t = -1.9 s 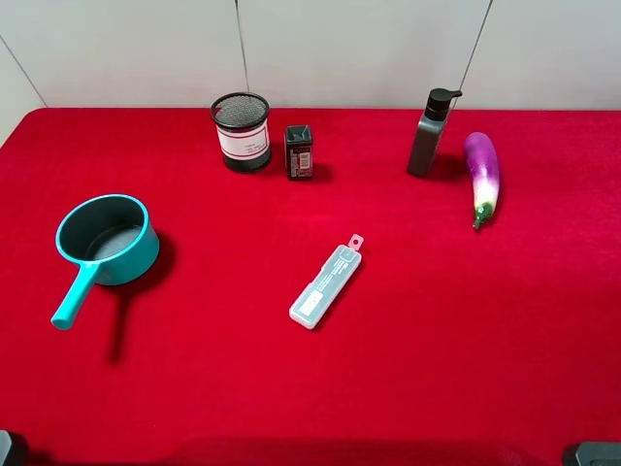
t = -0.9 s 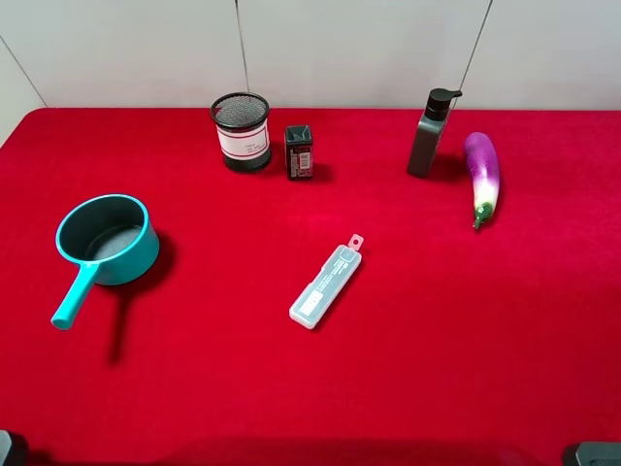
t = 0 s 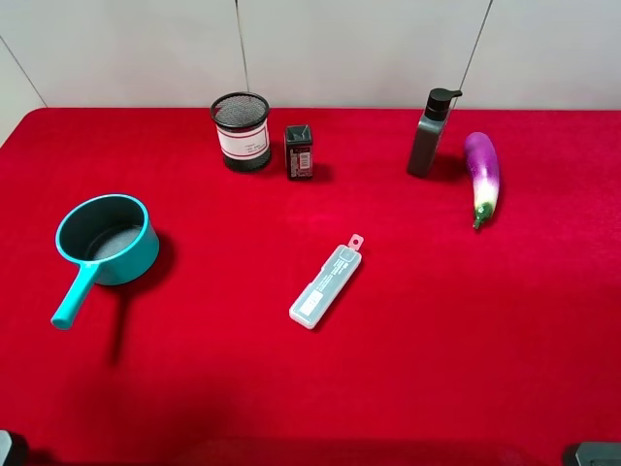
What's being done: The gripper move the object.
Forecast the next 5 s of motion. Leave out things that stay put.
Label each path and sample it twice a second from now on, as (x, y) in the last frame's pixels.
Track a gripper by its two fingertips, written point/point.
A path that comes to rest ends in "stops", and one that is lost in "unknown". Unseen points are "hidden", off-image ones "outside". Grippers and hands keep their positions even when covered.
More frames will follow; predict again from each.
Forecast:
black mesh pen holder with white label: (241, 132) (241, 132) (241, 132) (241, 132) (241, 132) (241, 132) (241, 132) (241, 132) (242, 131) (243, 130) (241, 117)
black robot gripper: outside (25, 139)/(32, 128) (84, 99)/(93, 90) (168, 107)/(176, 100) (222, 122)/(228, 109) (231, 147)/(235, 118) (241, 173)/(243, 126) (245, 185)/(247, 136) (248, 167)/(249, 145) (250, 157)/(250, 151) (250, 145)/(250, 138)

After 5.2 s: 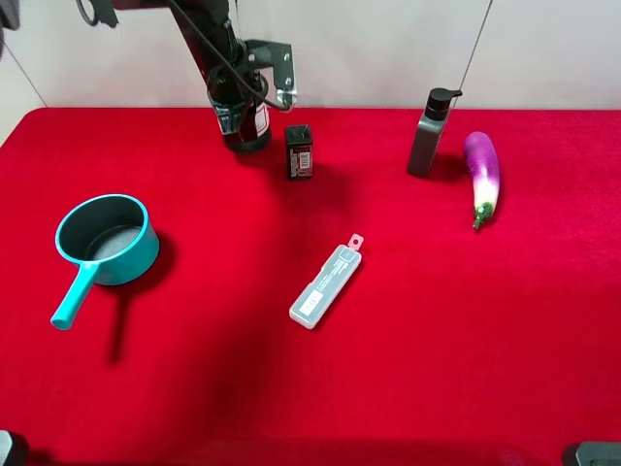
black mesh pen holder with white label: (241, 112) (232, 95) (228, 62) (253, 56) (299, 70) (341, 97) (380, 144) (405, 198) (408, 241) (406, 255) (405, 260)
black robot gripper: (249, 140)/(249, 133) (246, 121)/(245, 114) (249, 89)/(246, 82) (281, 85)/(276, 78) (331, 99)/(326, 93) (375, 130)/(370, 123) (412, 181)/(406, 174) (433, 237)/(427, 229) (434, 280)/(427, 272) (435, 296)/(421, 279) (438, 306)/(412, 276)

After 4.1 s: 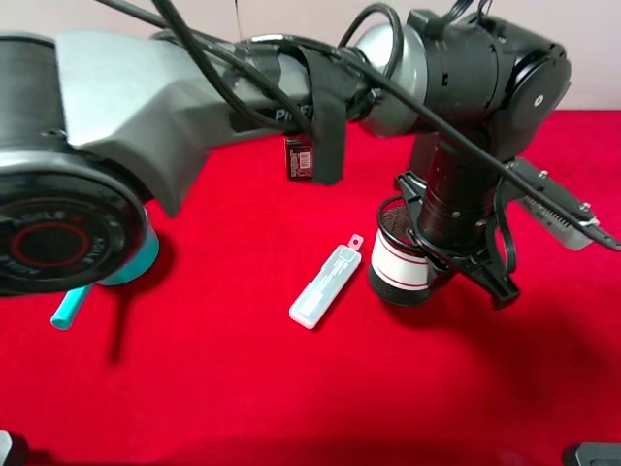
black mesh pen holder with white label: (408, 250) (406, 256) (404, 261) (403, 267) stops
black robot gripper: (433, 289)/(427, 282) (436, 299)/(419, 278) (438, 308)/(410, 275) (441, 317)/(402, 272) (467, 288)/(415, 232) (493, 257)/(428, 188) (485, 221)/(422, 155) (425, 178)/(386, 136) (365, 135)/(349, 117) (253, 142)/(249, 134) (106, 184)/(106, 173)

